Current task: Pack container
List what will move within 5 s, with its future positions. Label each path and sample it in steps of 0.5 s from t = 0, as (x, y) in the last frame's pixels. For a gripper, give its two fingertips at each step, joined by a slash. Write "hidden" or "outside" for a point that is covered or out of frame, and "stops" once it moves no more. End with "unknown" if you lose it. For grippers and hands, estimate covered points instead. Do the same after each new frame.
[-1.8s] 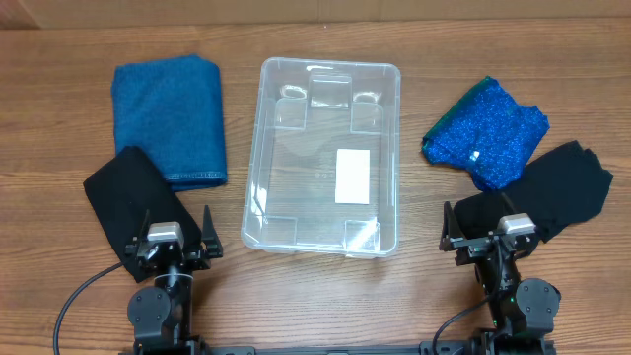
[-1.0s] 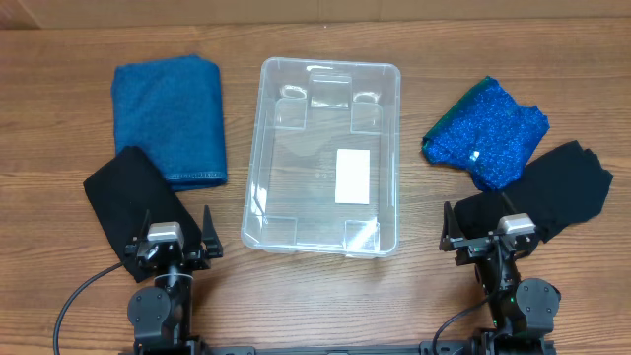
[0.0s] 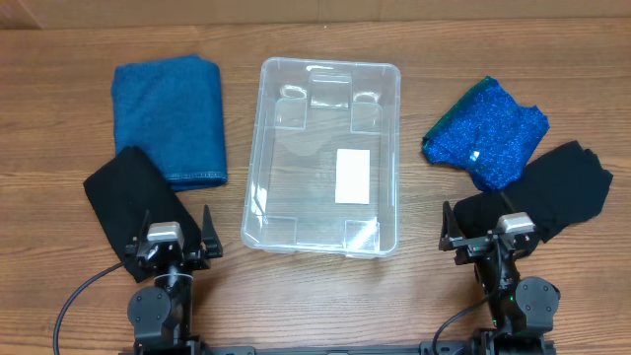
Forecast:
blue sequined garment: (485, 133) (485, 133) (485, 133) (484, 133) (481, 133) (477, 132) (424, 129) (351, 130) (313, 136) (317, 142) (317, 142)
robot's left gripper: (150, 212)/(204, 206) (142, 209)/(196, 200) (112, 152)/(174, 141) (119, 159)/(179, 145) (125, 163)/(183, 150) stops
robot's right gripper: (445, 203)/(497, 195) (460, 193)/(513, 192) (470, 113)/(524, 120) (529, 113)/(568, 140) (503, 137)/(535, 162) (499, 143)/(502, 146) (477, 62)/(481, 63) (324, 103)/(327, 102) (323, 113)/(366, 113) (556, 95)/(602, 134) (514, 202)/(541, 243)

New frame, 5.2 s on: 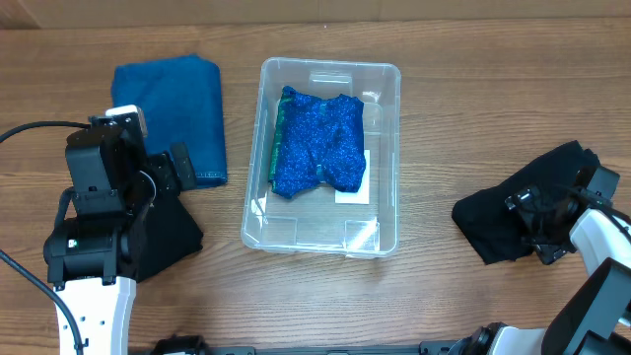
small black cloth: (503, 221) (474, 206) (399, 162) (340, 127) (343, 128) stops
small black cloth: (557, 189) (557, 189) (557, 189) (557, 189) (557, 189) (557, 189) (554, 188) (529, 183) (422, 167) (335, 165) (326, 209)
robot's right gripper: (510, 204)/(535, 244) (491, 197)/(492, 199) (385, 82)/(388, 81) (342, 116)/(354, 116) (393, 64)/(445, 75) (589, 163)/(612, 208) (561, 180)/(582, 221) (549, 176)/(553, 185) (512, 89)/(513, 90) (334, 177)/(335, 175) (325, 197)/(342, 156)

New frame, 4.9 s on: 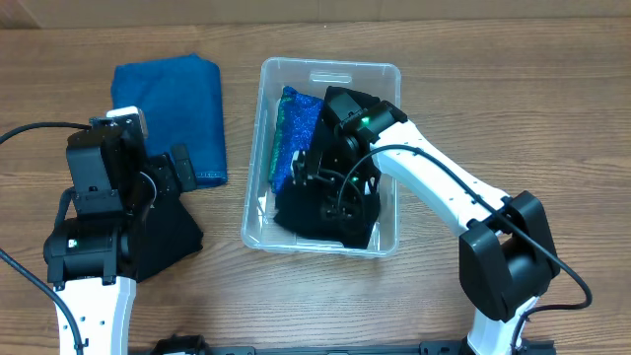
large folded black garment: (143, 213) (143, 213) (143, 213) (158, 199) (219, 141) (286, 160) (320, 195) (324, 197) (323, 194) stops
robot's left gripper: (125, 165)/(183, 152) (96, 207)/(152, 182) (101, 248)/(123, 209) (138, 221)/(138, 219) (128, 137)/(129, 136) (296, 162)/(297, 164) (315, 202)/(315, 204) (279, 90)/(313, 130) (126, 116)/(184, 104) (87, 135)/(143, 112) (54, 127)/(98, 106)
robot's right gripper: (326, 216)/(333, 181) (442, 78)/(504, 72) (461, 84)/(516, 90) (461, 84)/(516, 90) (461, 84)/(516, 90) (486, 82)/(540, 96) (486, 80)/(540, 94) (485, 82)/(540, 96) (433, 110)/(449, 116) (400, 120)/(426, 123) (482, 120)/(521, 137)

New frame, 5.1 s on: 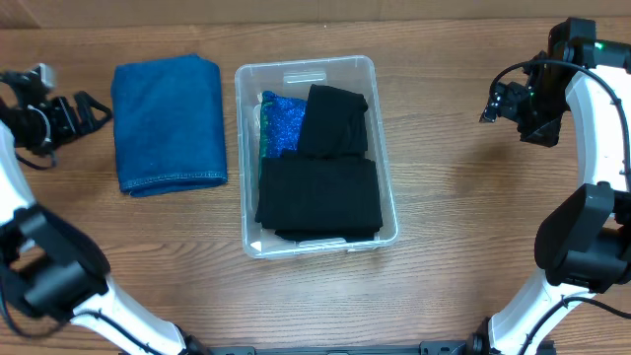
folded blue jeans: (170, 124) (170, 124) (173, 124) (203, 120) (263, 108) (323, 97) (337, 122) (316, 148) (311, 153) stops
robot's left gripper: (77, 132)/(112, 112) (113, 136)/(138, 120) (128, 132)/(147, 117) (144, 126)/(147, 123) (217, 57)/(224, 59) (310, 67)/(316, 65) (330, 100)/(335, 99) (229, 131)/(281, 117) (277, 118)/(277, 118) (274, 131)/(286, 132) (79, 95)/(139, 68)
robot's right gripper: (481, 121)/(521, 138) (480, 124)/(522, 142) (480, 125)/(522, 143) (479, 126)/(522, 144) (479, 126)/(522, 144) (495, 120)/(539, 140) (495, 121)/(538, 141) (495, 122)/(538, 143) (495, 122)/(538, 142) (495, 122)/(538, 142) (426, 71)/(472, 72)

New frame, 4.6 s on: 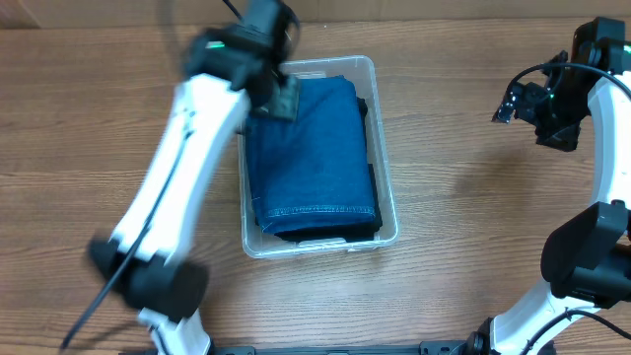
robot's left gripper: (246, 101)/(288, 103) (74, 103)/(132, 76) (72, 112)/(130, 88) (72, 114)/(131, 89) (73, 115)/(131, 91) (81, 107)/(140, 87) (82, 172)/(154, 162) (127, 260)/(189, 250) stops
robot's right gripper: (491, 119)/(535, 139) (422, 64)/(468, 64) (328, 72)/(341, 64) (300, 94)/(301, 93) (297, 91)/(329, 74) (443, 18)/(499, 22) (472, 104)/(528, 113) (461, 216)/(514, 225) (466, 211)/(521, 217) (463, 193)/(519, 191) (455, 199)/(507, 198)

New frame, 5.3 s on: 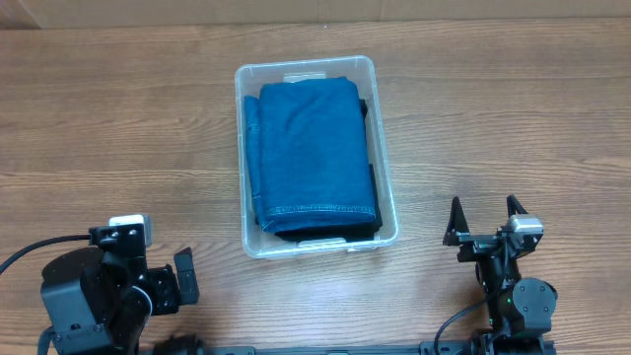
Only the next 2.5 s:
robot's left gripper: (127, 260)/(190, 251) (134, 223)/(197, 222) (165, 207)/(217, 208) stops

